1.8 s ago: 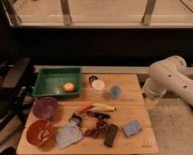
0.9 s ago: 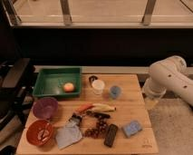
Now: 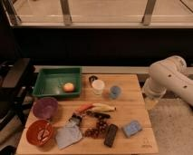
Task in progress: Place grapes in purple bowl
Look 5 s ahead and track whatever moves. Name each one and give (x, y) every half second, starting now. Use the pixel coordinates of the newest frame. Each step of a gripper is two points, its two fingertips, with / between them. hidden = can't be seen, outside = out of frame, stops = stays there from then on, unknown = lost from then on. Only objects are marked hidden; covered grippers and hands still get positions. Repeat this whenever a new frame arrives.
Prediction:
robot's right gripper: (147, 110)/(143, 92) (147, 110)/(143, 92) (144, 111)/(137, 94) (130, 119)/(117, 103) (128, 127)/(110, 115) (121, 125)/(104, 113) (113, 122)/(98, 111) (111, 125)/(97, 114) (108, 129)/(95, 117) (104, 127)/(98, 122) (106, 126)/(102, 121)

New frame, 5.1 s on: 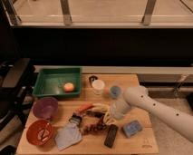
bunch of red grapes: (96, 127) (103, 127) (103, 127) (103, 127) (103, 127) (103, 127) (102, 127) (105, 124) (108, 115) (105, 101) (96, 95)
robot's right gripper: (107, 124)/(103, 120) (112, 115)/(108, 111) (114, 109)/(106, 100) (118, 120)/(101, 103) (116, 128)/(99, 112) (115, 132)/(99, 116) (111, 128)/(103, 121) (110, 122)/(109, 121) (113, 114)/(112, 113) (108, 100)/(107, 99) (90, 87)/(89, 86)

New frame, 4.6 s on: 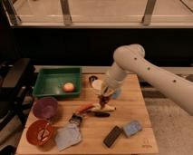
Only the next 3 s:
bunch of red grapes: (104, 98) (93, 95) (83, 91) (72, 87) (54, 88) (46, 94) (50, 107)
robot's right gripper: (106, 96)/(104, 95) (89, 87)/(88, 86) (89, 87)/(88, 86) (73, 83)/(72, 83) (56, 85)/(47, 82) (55, 91)/(31, 83) (55, 94)/(30, 85)

